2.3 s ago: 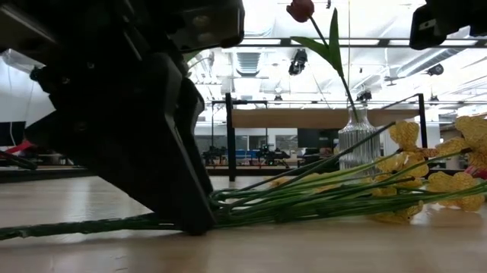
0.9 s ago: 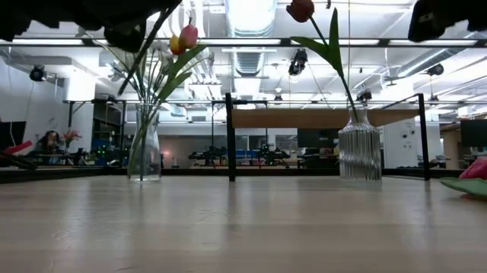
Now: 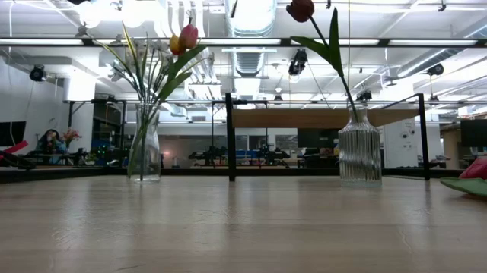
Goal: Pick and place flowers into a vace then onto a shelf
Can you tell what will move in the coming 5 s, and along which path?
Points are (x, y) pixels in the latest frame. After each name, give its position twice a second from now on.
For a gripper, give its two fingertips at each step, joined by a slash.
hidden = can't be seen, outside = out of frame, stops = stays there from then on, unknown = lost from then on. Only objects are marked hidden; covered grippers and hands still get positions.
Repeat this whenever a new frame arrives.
yellow flower bunch: (234, 7) (248, 14) (255, 19) (258, 21) (260, 20) (261, 19) (265, 10) (325, 7) (342, 14) (344, 23) (348, 24)
robot's left gripper: outside outside outside outside outside outside outside outside outside (236, 2)/outside (236, 3)/outside
robot's right gripper: outside outside outside outside outside outside outside outside outside (336, 26)/(336, 27) (342, 26)/(342, 26)

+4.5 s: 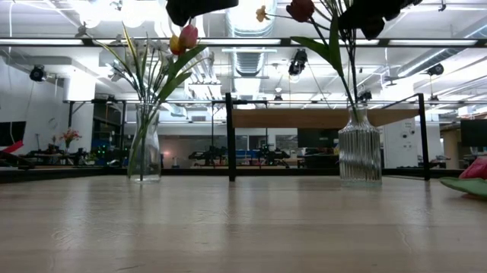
yellow flower bunch: (344, 23) (348, 24) (345, 36) (344, 43) (343, 65) stops
robot's left gripper: (236, 2)/outside (236, 3)/outside (236, 5)/outside (236, 5)/outside (236, 5)/outside (236, 5)/outside (233, 16)/(237, 0) (229, 28)/(233, 13) (264, 3)/outside (312, 16)/outside (347, 59)/(378, 30)
robot's right gripper: (336, 26)/(336, 27) (342, 26)/(342, 26) (339, 46)/(339, 46) (338, 52)/(337, 54) (358, 50)/(353, 61) (391, 53)/(384, 67) (415, 18)/(395, 40) outside/(402, 4) outside outside outside/(414, 1)

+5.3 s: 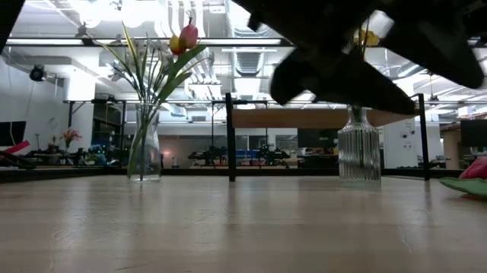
pink-red tulip: (470, 182) (470, 182) (470, 182) (470, 182) (470, 182) hidden (406, 195) (384, 191) (381, 189) (366, 175) (335, 150)
robot's left gripper: (398, 102)/(449, 79) (450, 150)/outside (452, 175)/outside outside outside (476, 236)/(477, 236) (342, 205)/(343, 205) (324, 209)/(325, 210) (284, 201)/(294, 207) (268, 211)/(268, 212) (235, 138)/(235, 138)

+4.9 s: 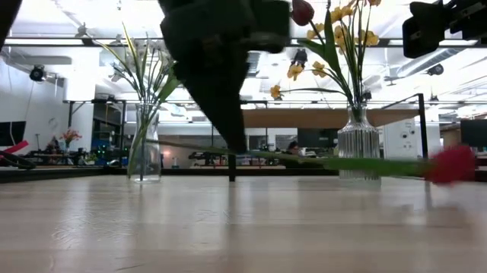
yellow flower bunch: (344, 67) (344, 67) (344, 67) (344, 67) (344, 67) (344, 67) (344, 67) (344, 67) (344, 67) (341, 67) (334, 68)
pink-red tulip: (354, 163) (329, 105) (333, 169) (335, 187) (334, 187) (332, 187) (339, 146) (287, 88) (259, 56) (263, 58) (263, 58)
robot's left gripper: (237, 150)/(237, 150) (213, 61)/(213, 61) (215, 53)/(215, 53) (245, 94)/(242, 85) (265, 183)/(262, 195) (258, 221)/(258, 222) (271, 162)/(271, 162) (278, 31)/(278, 31) outside stops
robot's right gripper: outside/(413, 8) outside/(413, 2) outside outside outside outside outside outside outside outside outside

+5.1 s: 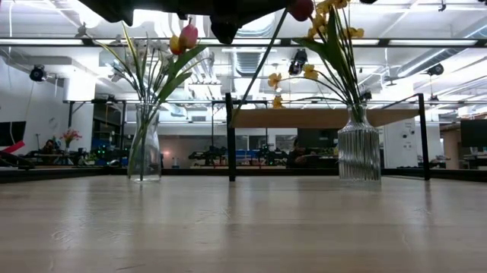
yellow flower bunch: (333, 68) (333, 68) (333, 68) (333, 68) (333, 68) (333, 68) (333, 68) (333, 68) (333, 68) (335, 67) (342, 63)
pink-red tulip: (263, 58) (265, 57) (279, 53) (292, 50) (301, 48) (309, 44) (331, 34) (354, 37) (365, 45) (371, 51) (370, 49)
robot's left gripper: outside outside outside outside outside outside (290, 7)/outside outside (224, 10)/outside stops

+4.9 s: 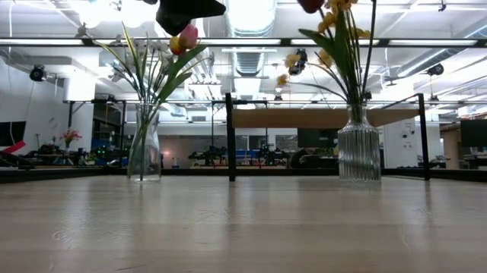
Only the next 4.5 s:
dark red tulip: (336, 55) (342, 53) (346, 50) (348, 47) stops
ribbed glass vase: (359, 148) (360, 148) (362, 147) (368, 147) stops
robot's left gripper: (222, 9)/outside (220, 13)/outside (221, 11)/outside (221, 11)/outside (221, 11)/outside outside (157, 1)/outside (141, 28)/(131, 19) (127, 37)/(115, 29) (132, 50)/(132, 50)
robot's right gripper: outside outside (364, 24)/(364, 24) (360, 20)/(359, 22) outside/(370, 12) outside outside outside/(390, 11) outside (420, 6)/(419, 7)

